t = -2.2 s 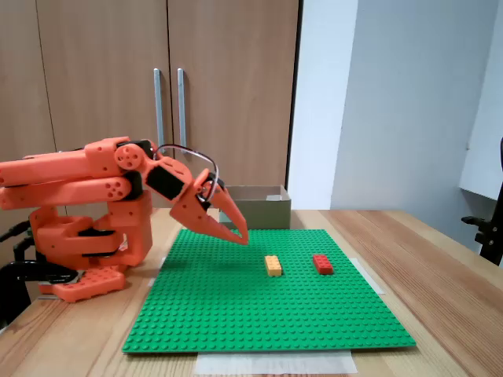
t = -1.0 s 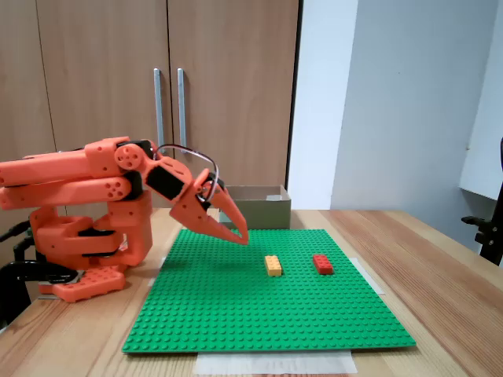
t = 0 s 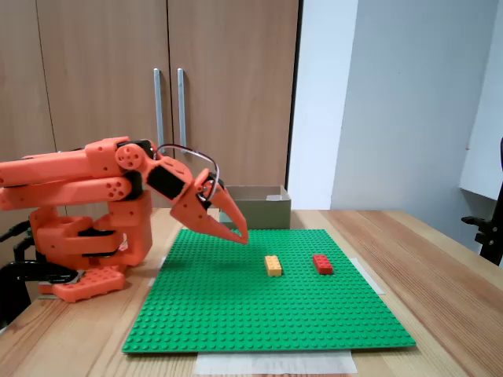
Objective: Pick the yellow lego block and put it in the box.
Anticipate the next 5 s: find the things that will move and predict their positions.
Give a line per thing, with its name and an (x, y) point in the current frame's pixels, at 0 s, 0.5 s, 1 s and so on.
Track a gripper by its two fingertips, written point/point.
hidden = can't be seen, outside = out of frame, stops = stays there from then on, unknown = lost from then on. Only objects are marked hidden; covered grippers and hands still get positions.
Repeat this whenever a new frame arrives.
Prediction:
gripper: (240, 257)/(240, 257) (238, 259)/(240, 259) (235, 242)/(238, 240) (248, 228)/(255, 225) (252, 233)/(287, 226) (253, 241)/(286, 238) (254, 254)/(284, 252) (259, 261)/(287, 260) (260, 269)/(285, 268) (265, 272)/(287, 270) (266, 272)/(286, 270)

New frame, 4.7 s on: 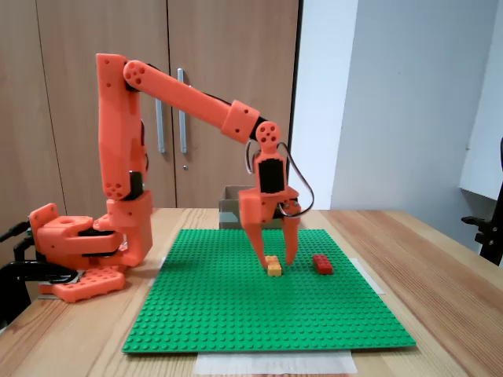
yellow lego block: (273, 265) (273, 265) (272, 266) (271, 265) (272, 261) (271, 241) (267, 210) (263, 179) (262, 161) (261, 148) (254, 165)
gripper: (266, 272)/(288, 270) (266, 272)/(286, 270) (262, 275)/(278, 274) (265, 275)/(277, 274) (266, 274)/(276, 272) (267, 250)/(277, 248) (260, 224)/(269, 221) (259, 189)/(266, 185) (266, 168)/(272, 163) (258, 152)/(263, 148) (254, 167)/(259, 164)

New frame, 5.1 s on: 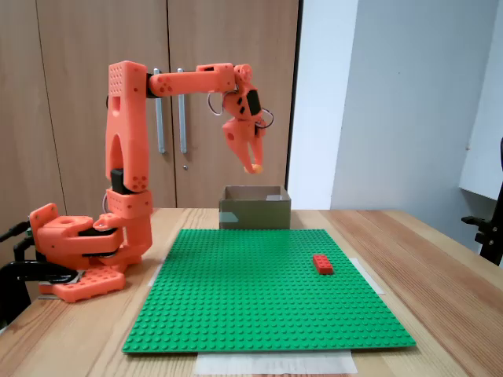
yellow lego block: (253, 169) (251, 183) (254, 193) (255, 197) hidden hidden hidden hidden hidden hidden hidden
gripper: (252, 171)/(257, 167) (248, 186)/(253, 183) (251, 199)/(256, 196) (252, 207)/(257, 204) (253, 212)/(257, 209) (252, 210)/(257, 207) (252, 208)/(259, 204) (251, 190)/(252, 190) (259, 172)/(259, 172) (288, 165)/(288, 165) (294, 168)/(294, 168)

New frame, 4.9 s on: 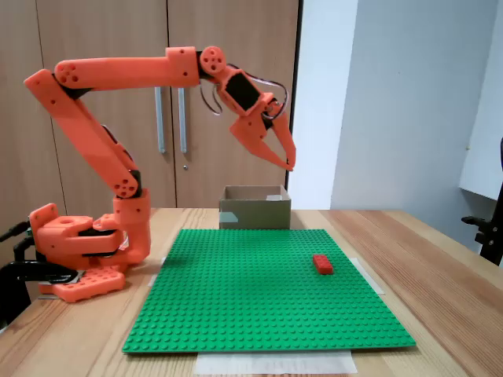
gripper: (295, 170)/(295, 170) (279, 172)/(279, 172) (255, 208)/(255, 208) (241, 237)/(241, 237) (235, 256)/(235, 256) (236, 263)/(236, 263) stops

